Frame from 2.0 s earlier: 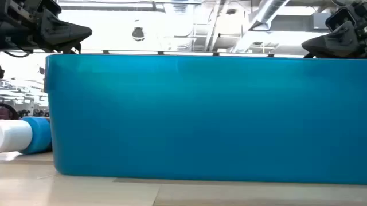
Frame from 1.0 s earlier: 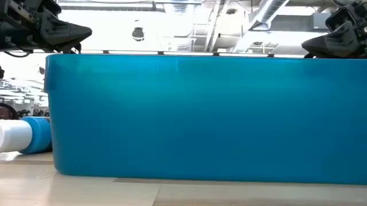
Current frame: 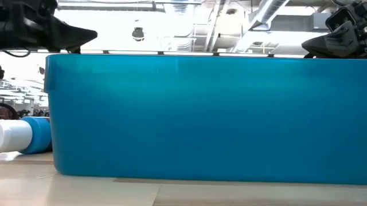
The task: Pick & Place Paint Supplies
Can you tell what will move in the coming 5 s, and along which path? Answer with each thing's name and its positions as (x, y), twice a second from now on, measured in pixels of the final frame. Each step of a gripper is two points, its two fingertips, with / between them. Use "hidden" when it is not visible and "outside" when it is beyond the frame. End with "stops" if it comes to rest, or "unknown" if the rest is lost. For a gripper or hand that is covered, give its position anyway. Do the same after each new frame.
robot's left gripper: (97, 34)/(97, 34) (95, 10)/(95, 10) outside outside outside outside outside outside outside outside outside
robot's right gripper: (302, 50)/(302, 50) (300, 51)/(300, 51) (298, 8)/(298, 8) outside outside outside outside (259, 41)/(265, 44) (253, 83)/(261, 85) (260, 104)/(269, 106) (257, 107)/(266, 108)

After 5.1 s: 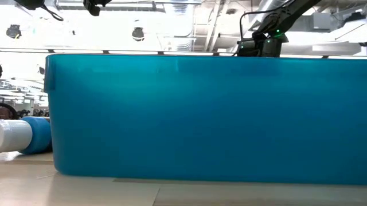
robot's right gripper: (257, 107)/(266, 108) (257, 107)/(267, 108) (258, 108)/(266, 109) (260, 114)/(266, 115) (260, 114)/(267, 115) (260, 114)/(267, 115) (258, 109)/(266, 110) (256, 111)/(263, 112) (260, 111)/(264, 112) (257, 97)/(261, 98) (242, 77)/(246, 80)

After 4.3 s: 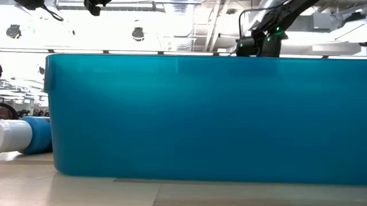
robot's left gripper: outside outside outside outside outside outside outside outside outside outside (133, 2)/outside
robot's right gripper: (259, 106)/(264, 107) (252, 88)/(256, 90) (220, 63)/(224, 65) (210, 65)/(214, 68) (210, 82)/(215, 84) (208, 92)/(212, 94) (211, 103)/(215, 104) (210, 106)/(215, 107) (209, 109)/(215, 110) (208, 107)/(218, 109) (204, 81)/(213, 86)

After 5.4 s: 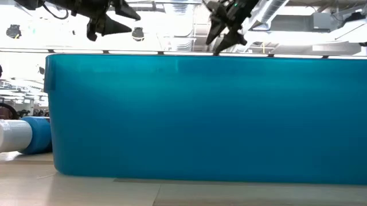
robot's left gripper: (132, 29)/(140, 18) (146, 22)/(156, 13) (134, 90)/(148, 86) (130, 116)/(146, 114) (130, 120)/(144, 120) (128, 123)/(142, 123) (124, 130)/(139, 130) (123, 132)/(132, 132) (143, 106)/(150, 101) (162, 75)/(165, 69) (174, 58)/(175, 52)
robot's right gripper: (207, 47)/(216, 55) (210, 38)/(219, 47) (213, 40)/(221, 48) (212, 39)/(220, 48) (213, 39)/(221, 48) (213, 39)/(220, 48) (212, 39)/(220, 48) (213, 39)/(221, 48) (213, 40)/(220, 48) (202, 31)/(202, 35) (195, 34)/(189, 30)

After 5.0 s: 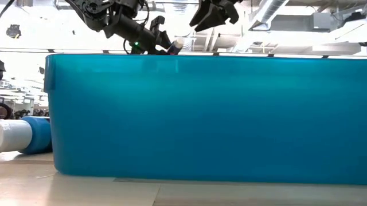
small dark paint bottle with white cap: (174, 49) (180, 36) (183, 24) (184, 18) (183, 17) (183, 18) (183, 17) (183, 16) (185, 18) (187, 20) (191, 23)
robot's left gripper: (174, 58)/(175, 52) (182, 44)/(182, 37) (186, 38)/(185, 31) (186, 31)/(185, 24) (186, 31)/(185, 24) (186, 32)/(185, 24) (186, 31)/(185, 24) (186, 30)/(185, 23) (186, 30)/(185, 23) (183, 34)/(182, 23) (171, 37)/(172, 23)
robot's right gripper: (195, 34)/(189, 30) (188, 25)/(182, 17) (186, 22)/(180, 13) (188, 23)/(182, 14) (186, 19)/(182, 12) (185, 16)/(179, 7) (183, 15)/(179, 7) (184, 16)/(180, 9) (183, 16)/(180, 10) (184, 17)/(182, 12) (189, 18)/(188, 15)

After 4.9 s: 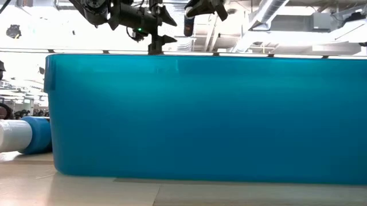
small dark paint bottle with white cap: (189, 22) (196, 26) (203, 39) (208, 60) hidden hidden hidden hidden hidden hidden hidden
robot's left gripper: (176, 40)/(176, 25) (147, 32)/(152, 19) (147, 37)/(154, 25) stops
robot's right gripper: (187, 18)/(186, 14) (196, 12)/(197, 14) (197, 31)/(198, 36) (205, 50)/(207, 54) (218, 63)/(220, 67) (213, 72)/(216, 76) (212, 83)/(215, 86) (209, 94)/(212, 96) (214, 98)/(217, 101) (213, 98)/(217, 101) (210, 92)/(215, 98)

